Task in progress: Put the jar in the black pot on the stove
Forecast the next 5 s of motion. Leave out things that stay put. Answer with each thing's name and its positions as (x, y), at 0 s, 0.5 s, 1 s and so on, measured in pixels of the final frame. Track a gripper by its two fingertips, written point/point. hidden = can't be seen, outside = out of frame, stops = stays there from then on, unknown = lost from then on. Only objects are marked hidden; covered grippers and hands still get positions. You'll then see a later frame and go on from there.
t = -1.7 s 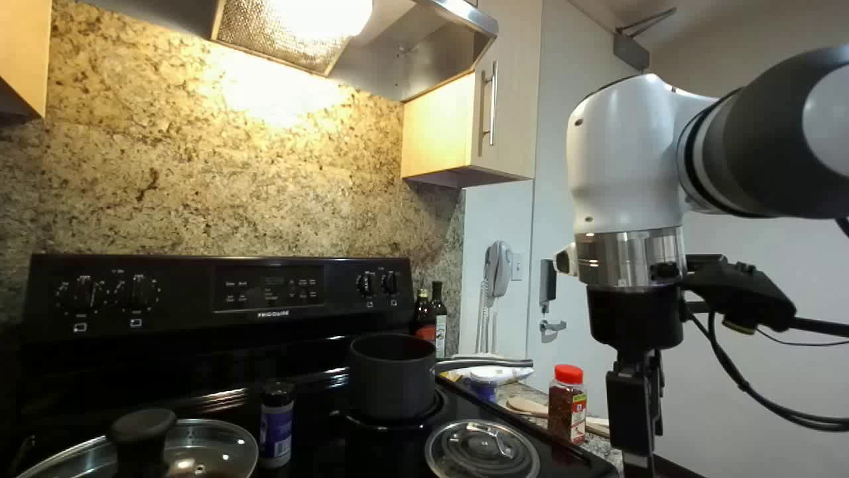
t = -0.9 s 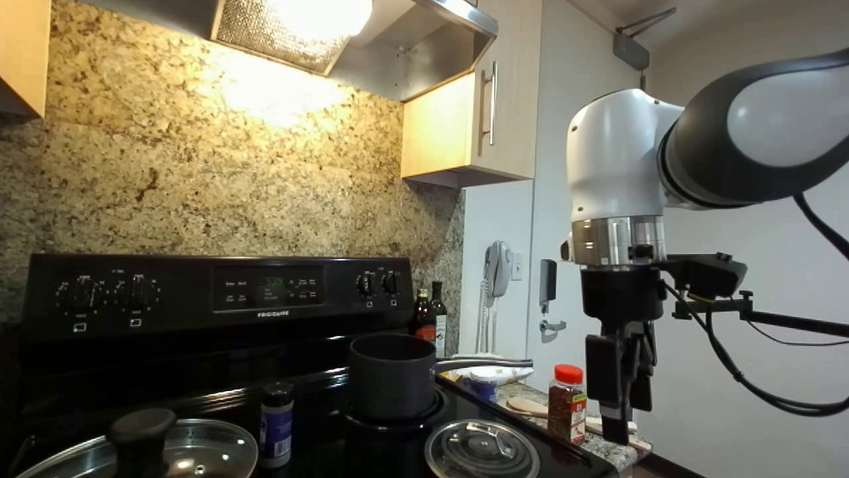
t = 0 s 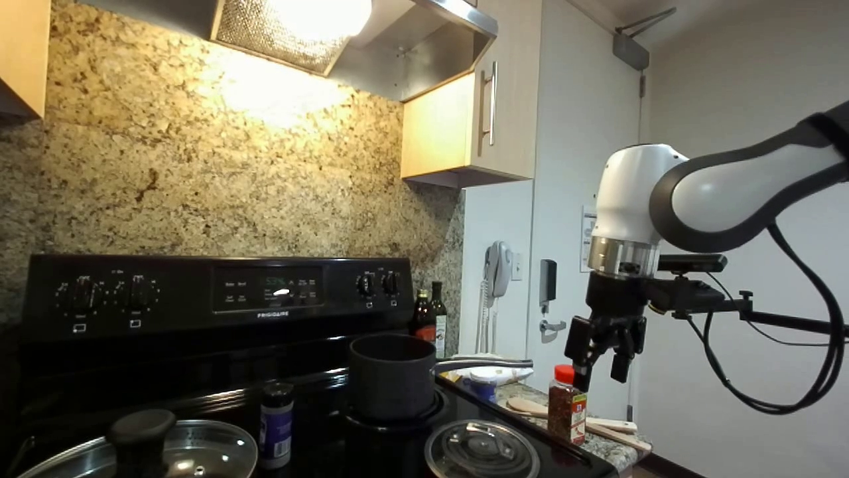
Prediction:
gripper: (618, 380)/(582, 389) (608, 360)/(566, 359) (597, 317)/(553, 318) (602, 321)/(558, 324) (602, 322)/(558, 325) (603, 322)/(559, 325) (614, 328)/(568, 331) (615, 328)/(568, 331) (615, 326)/(568, 329) (608, 339)/(568, 339) (597, 341)/(561, 344)

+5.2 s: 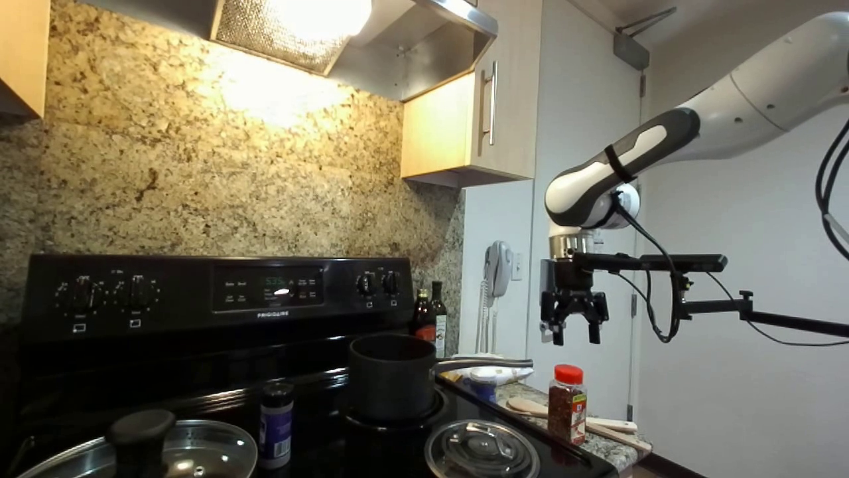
red-lidded spice jar: (568, 405) (568, 405) (568, 405) (568, 405) (568, 405) (568, 405) (567, 405) (564, 405) (561, 401) (551, 381) (527, 337)
gripper: (595, 343)/(561, 345) (595, 344)/(561, 346) (596, 345)/(562, 346) (596, 345)/(562, 346) (596, 353)/(562, 356) (587, 362)/(553, 365) (593, 370)/(558, 373) (583, 375)/(559, 376) (582, 375)/(560, 376) (573, 353)/(551, 353) (550, 310)/(530, 308)

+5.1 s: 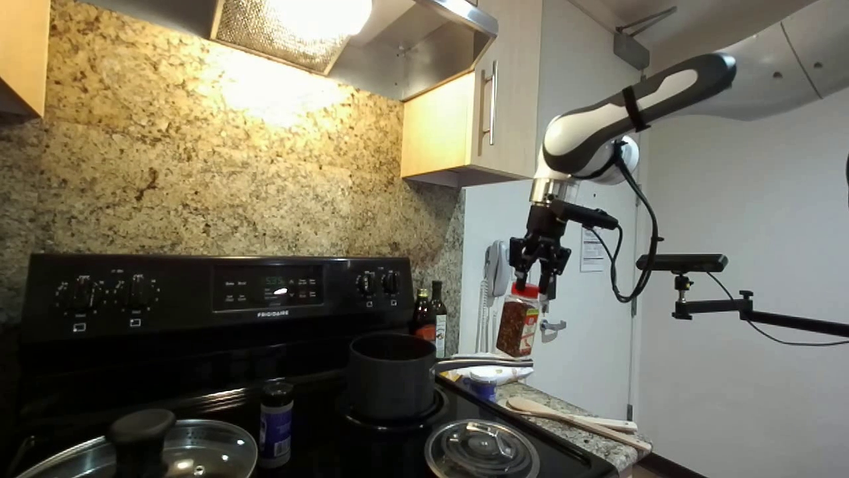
red-lidded spice jar: (519, 321) (499, 299) (495, 296) (451, 281) hidden hidden hidden hidden hidden hidden hidden
gripper: (541, 294)/(521, 291) (517, 268)/(497, 265) (511, 265)/(491, 262) (465, 248)/(446, 245) (427, 261)/(408, 260) (423, 274)/(404, 273) (443, 257)/(413, 254) (486, 246)/(456, 245) (530, 254)/(503, 257) (563, 270)/(538, 271) (590, 285)/(567, 285)

